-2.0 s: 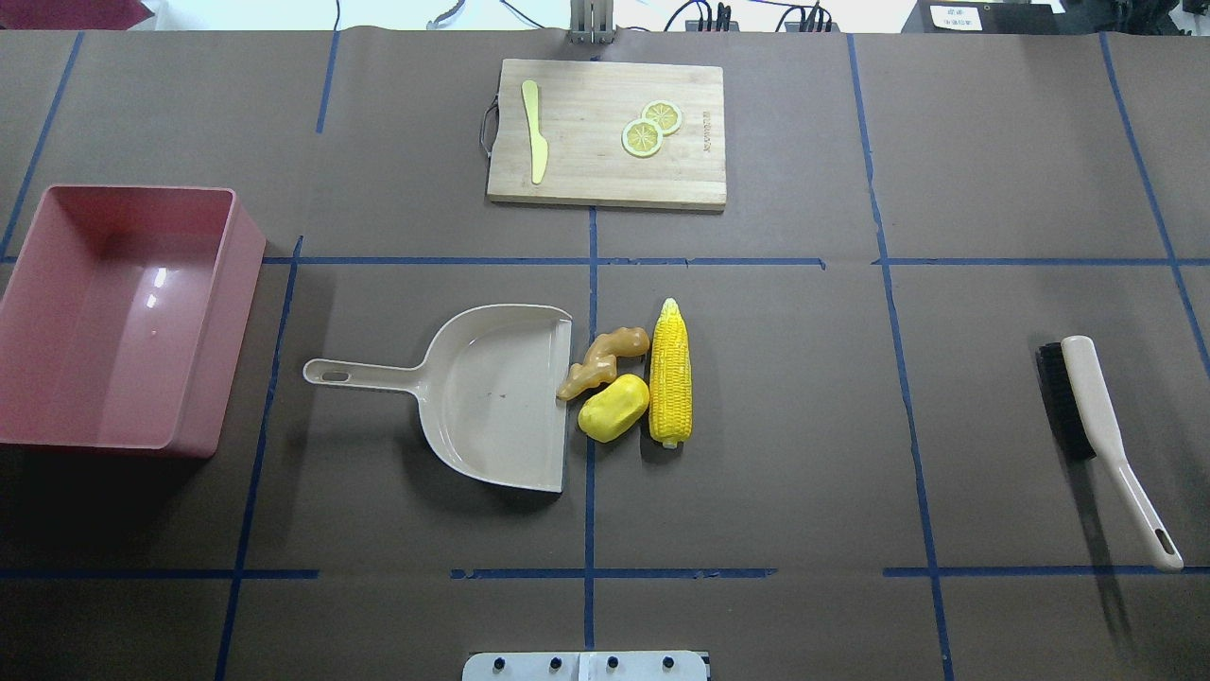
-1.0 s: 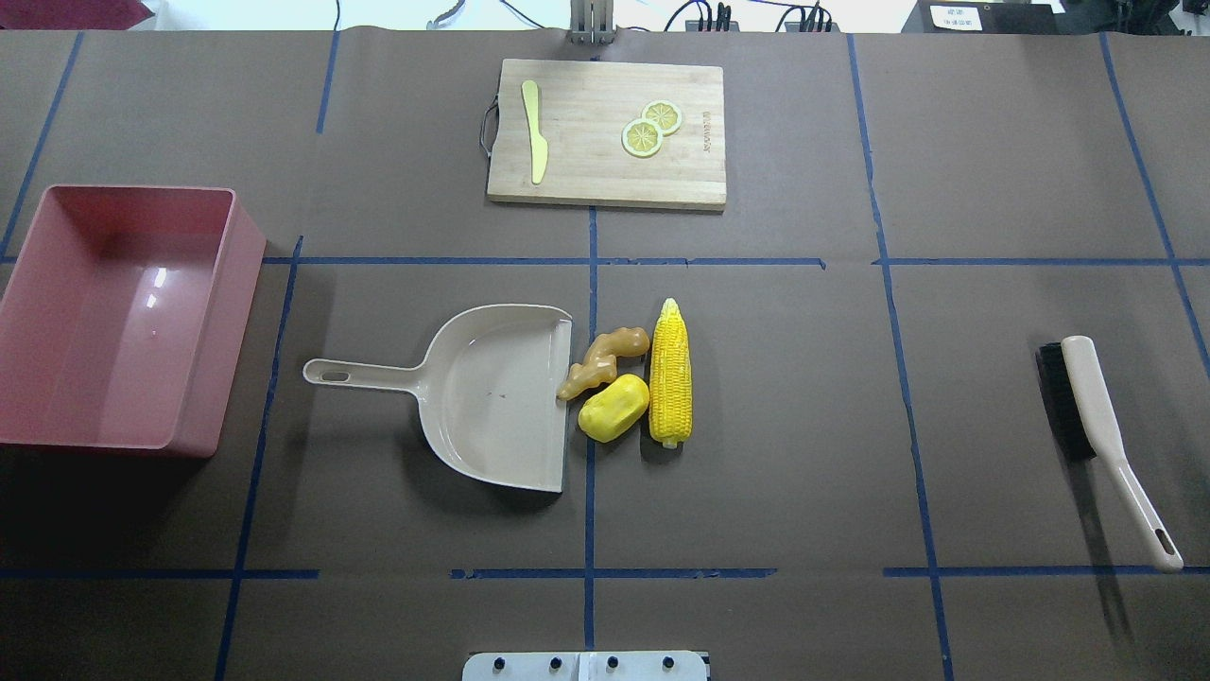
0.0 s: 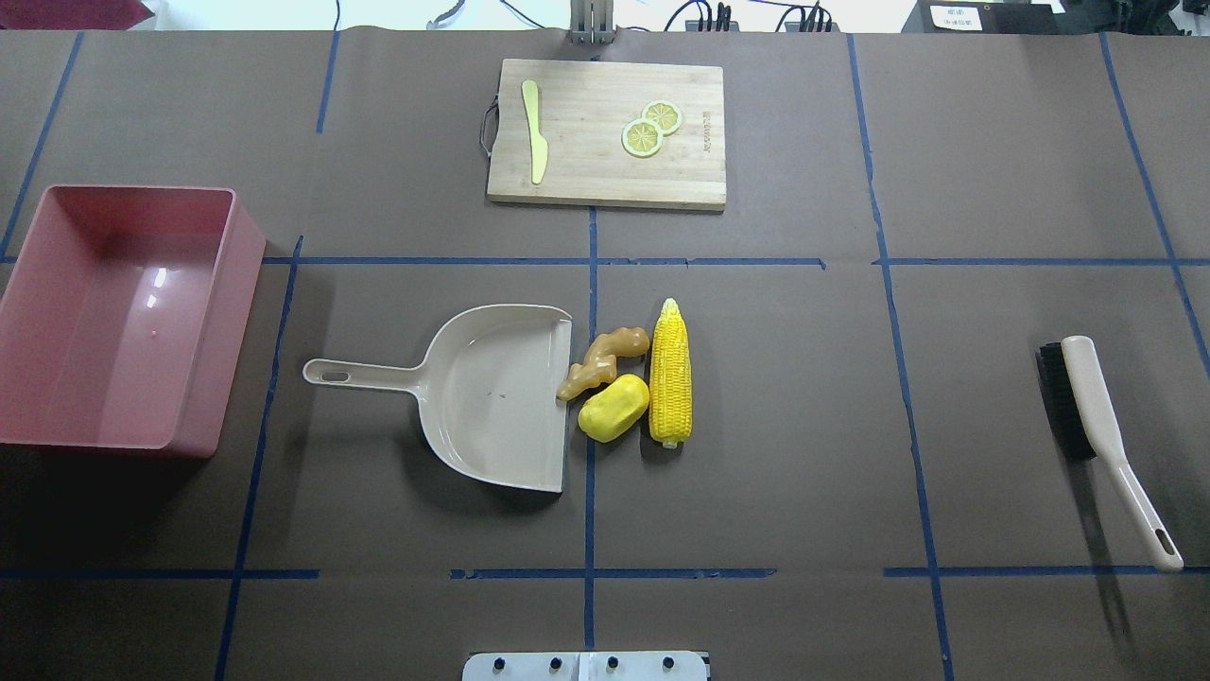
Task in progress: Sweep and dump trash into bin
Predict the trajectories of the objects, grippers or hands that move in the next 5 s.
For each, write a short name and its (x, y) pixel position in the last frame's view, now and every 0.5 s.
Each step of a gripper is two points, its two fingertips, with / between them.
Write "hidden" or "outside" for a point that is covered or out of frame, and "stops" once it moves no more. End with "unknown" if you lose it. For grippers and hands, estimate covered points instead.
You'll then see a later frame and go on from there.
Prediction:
hand brush with black bristles: (1100, 433) (1100, 433) (1100, 433) (1100, 433) (1100, 433) (1097, 432) (1081, 427) (1016, 407) (921, 387) (877, 390) (834, 394)
robot's left gripper: outside outside (176, 252)/(209, 292) (254, 261)/(287, 306) (276, 273)/(310, 317) (279, 275)/(313, 319) (289, 273)/(323, 318) (322, 277)/(353, 327) (361, 310)/(372, 374) (379, 321)/(379, 389) (386, 337)/(385, 404)
robot's right gripper: outside outside (1147, 420)/outside (1120, 452)/(1190, 455) (1088, 473)/(1161, 477) (1079, 487)/(1137, 488) (1084, 487)/(1104, 487) (1010, 466)/(1028, 464) (914, 442)/(932, 439) (848, 443)/(868, 441) (822, 451)/(842, 449)

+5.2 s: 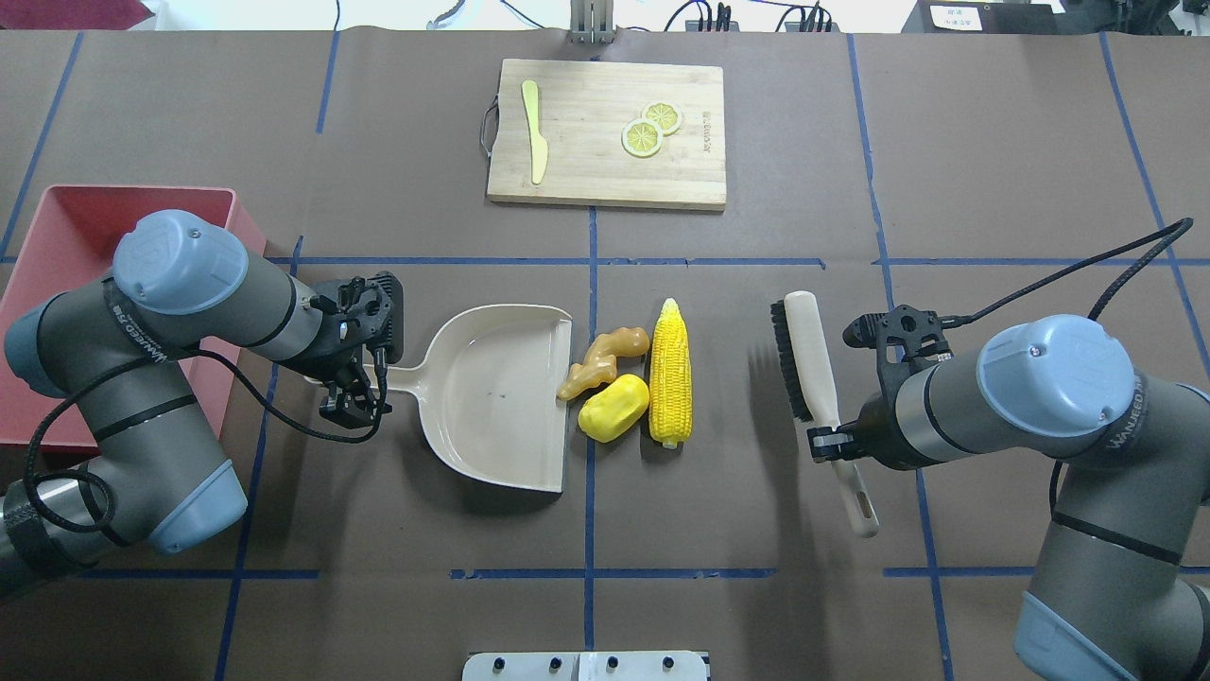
beige dustpan: (476, 393) (475, 385) (474, 377) (473, 371) (474, 376) (478, 383) (478, 384) (483, 385) (498, 387) (511, 388) (521, 390)
hand brush with black bristles: (819, 395) (800, 404) (781, 413) (762, 422) (746, 429) (742, 431) (741, 431) (732, 430) (704, 421) (673, 414) (643, 411)
yellow corn cob: (669, 376) (669, 376) (669, 376) (669, 376) (669, 376) (670, 376) (671, 376) (673, 376) (658, 372) (634, 374) (607, 382)
tan ginger root: (603, 361) (603, 361) (603, 361) (604, 361) (606, 359) (607, 359) (605, 360) (603, 361) (608, 349) (591, 347) (558, 355)
yellow toy potato: (613, 409) (613, 409) (613, 409) (613, 409) (613, 409) (614, 409) (616, 411) (616, 411) (609, 413) (589, 422) (563, 434)
robot's left gripper: (386, 343)/(386, 408) (385, 354)/(385, 409) (387, 372)/(387, 396) (385, 368)/(385, 392) (385, 377)/(384, 401) (389, 377)/(387, 402) (384, 369)/(382, 394) (388, 369)/(386, 395) (404, 368)/(402, 393) (417, 369)/(414, 395) (428, 369)/(426, 395)
robot's right gripper: (815, 454)/(836, 452) (805, 467)/(825, 465) (790, 478)/(810, 475) (755, 477)/(776, 475) (742, 482)/(762, 480) (735, 483)/(756, 481) (735, 483)/(755, 481) (730, 482)/(750, 480) (695, 473)/(715, 471) (660, 464)/(680, 463) (631, 464)/(651, 462)

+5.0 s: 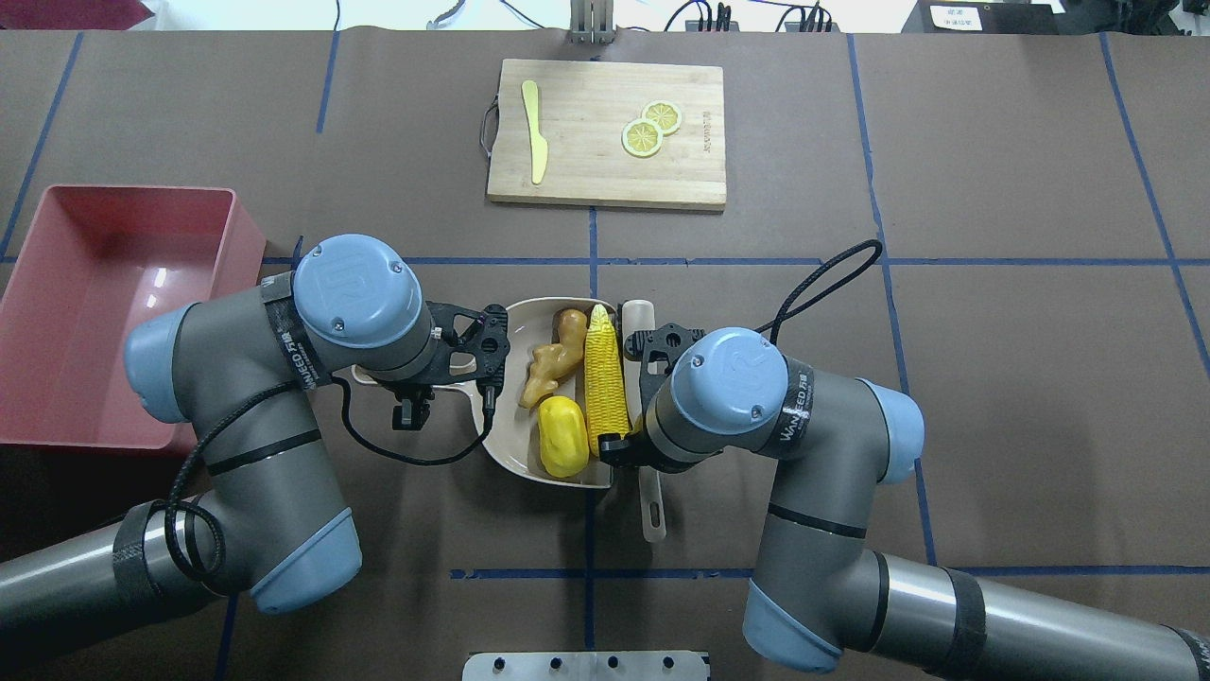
beige dustpan: (522, 390) (522, 390) (525, 385) (542, 374) (555, 363) (564, 351) (531, 304) (373, 229) (177, 180) (43, 158) (4, 157)
hand brush with black bristles: (641, 411) (619, 409) (618, 401) (648, 395) (681, 389) (766, 347) (885, 323) (959, 327) (982, 327) (987, 330) (992, 334)
yellow corn cob: (605, 382) (583, 384) (583, 380) (595, 372) (610, 359) (614, 347) (581, 299) (427, 227) (234, 184) (88, 169) (65, 212)
tan ginger root: (556, 356) (539, 357) (535, 353) (541, 346) (549, 339) (554, 331) (518, 286) (359, 217) (162, 171) hidden hidden
yellow toy potato: (562, 435) (538, 430) (539, 423) (552, 413) (567, 405) (577, 397) (546, 350) (389, 279) (192, 233) (50, 216) (9, 238)
robot's left gripper: (429, 369)/(426, 395) (435, 370)/(433, 396) (442, 369)/(440, 394) (448, 368)/(448, 393) (462, 369)/(465, 394) (475, 375)/(479, 399) (435, 334)/(442, 358) (275, 273)/(283, 297) (59, 234)/(67, 260) outside outside
robot's right gripper: (629, 464)/(649, 463) (605, 464)/(625, 463) (604, 455)/(625, 454) (641, 454)/(662, 453) (661, 454)/(683, 453) (749, 406)/(770, 408) (868, 392)/(890, 394) (960, 400)/(982, 399) (973, 397)/(994, 396) (979, 400)/(1000, 399) (984, 403)/(1005, 402)

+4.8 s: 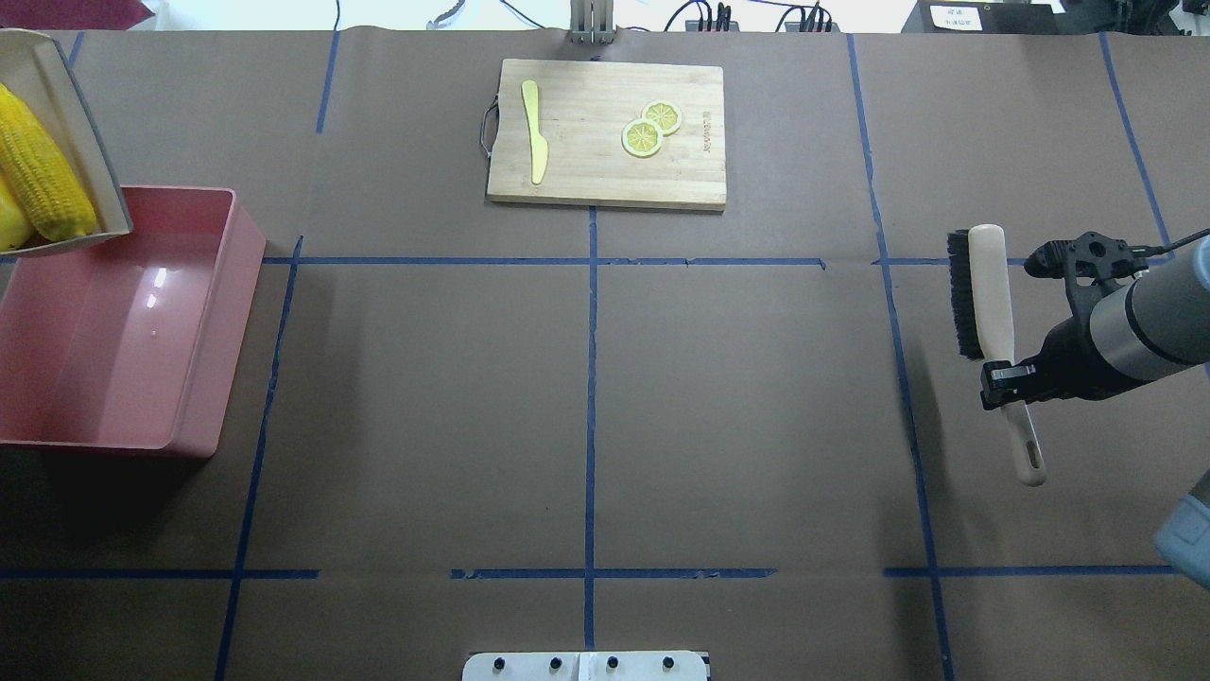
beige dustpan: (4, 151) (4, 163) (32, 169) (120, 167) (208, 165) (351, 208) (456, 328) (475, 375) (480, 371) stops
yellow corn cob: (38, 166) (93, 258) (136, 324) (153, 336) (170, 348) (183, 358) (183, 358) hidden hidden hidden hidden
tan ginger root: hidden hidden (68, 260) (91, 270) (115, 280) (132, 288) (132, 288) hidden hidden (132, 288) (132, 288)
yellow toy potato: (4, 214) (15, 263) (35, 304) (72, 327) (110, 350) (138, 367) (138, 367) hidden hidden (138, 367) (138, 367)
robot's left gripper: outside outside outside outside outside (240, 212)/(239, 240) (355, 327)/(354, 353) (378, 367)/(376, 393) (392, 356)/(389, 381) (390, 350)/(387, 374) (376, 299)/(371, 363)

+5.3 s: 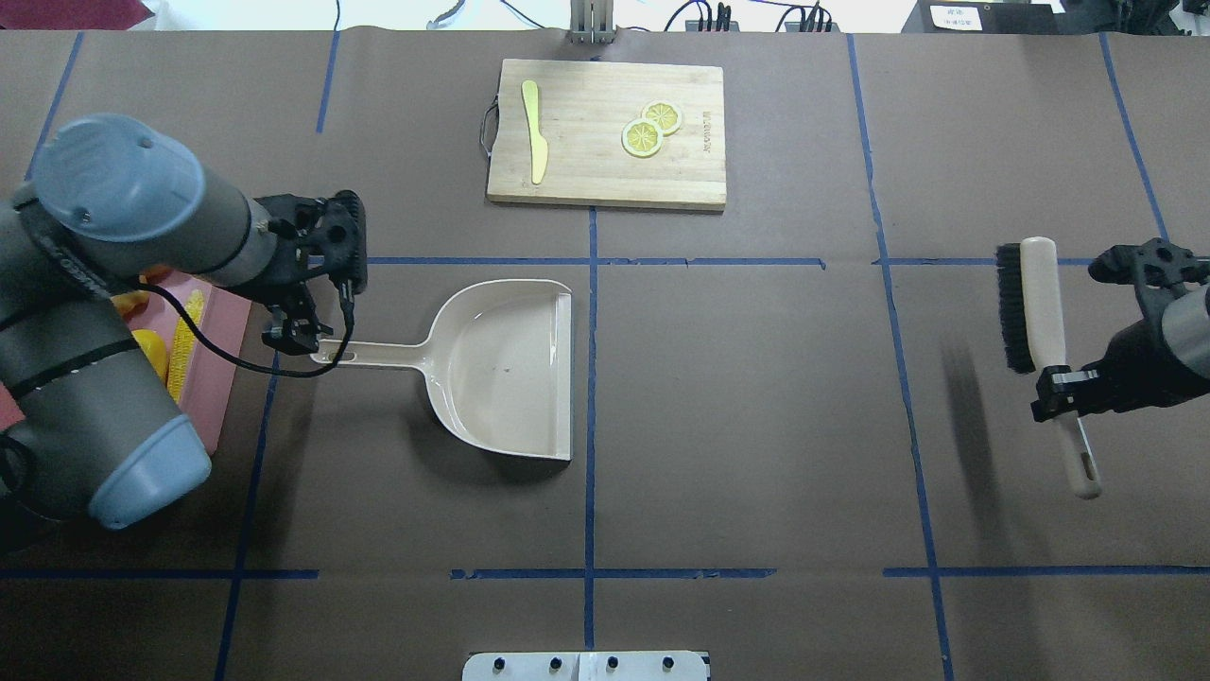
hand brush with black bristles: (1044, 346) (1134, 387) (1142, 393) (1121, 383) (1110, 377) stops
robot's left gripper: (326, 257)/(328, 331) (196, 205)/(219, 277) (155, 200)/(183, 270) (155, 199)/(185, 271) (154, 199)/(185, 273) (130, 193)/(163, 265) outside/(21, 223) outside outside outside outside
robot's right gripper: (1029, 413)/(1050, 413) (1138, 455)/(1159, 454) (1145, 457)/(1165, 456) (1122, 443)/(1142, 442) (1108, 434)/(1135, 433) (1133, 393)/(1200, 394) outside outside outside stops

